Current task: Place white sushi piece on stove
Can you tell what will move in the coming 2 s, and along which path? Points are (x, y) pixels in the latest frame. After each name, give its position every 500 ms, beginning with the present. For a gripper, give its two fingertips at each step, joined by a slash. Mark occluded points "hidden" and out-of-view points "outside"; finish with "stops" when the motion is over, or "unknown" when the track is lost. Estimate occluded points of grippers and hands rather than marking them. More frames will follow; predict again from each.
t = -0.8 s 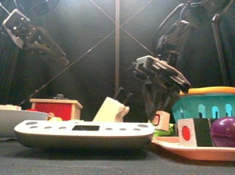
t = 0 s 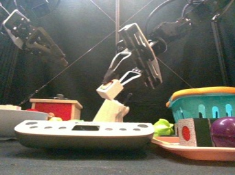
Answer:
white sushi piece: (110, 90) (92, 102) (75, 112) (66, 115) (66, 115)
right gripper: (103, 84)/(114, 90) (85, 96)/(97, 103) (75, 103)/(89, 115) (76, 105)/(92, 121) (76, 107)/(93, 121)

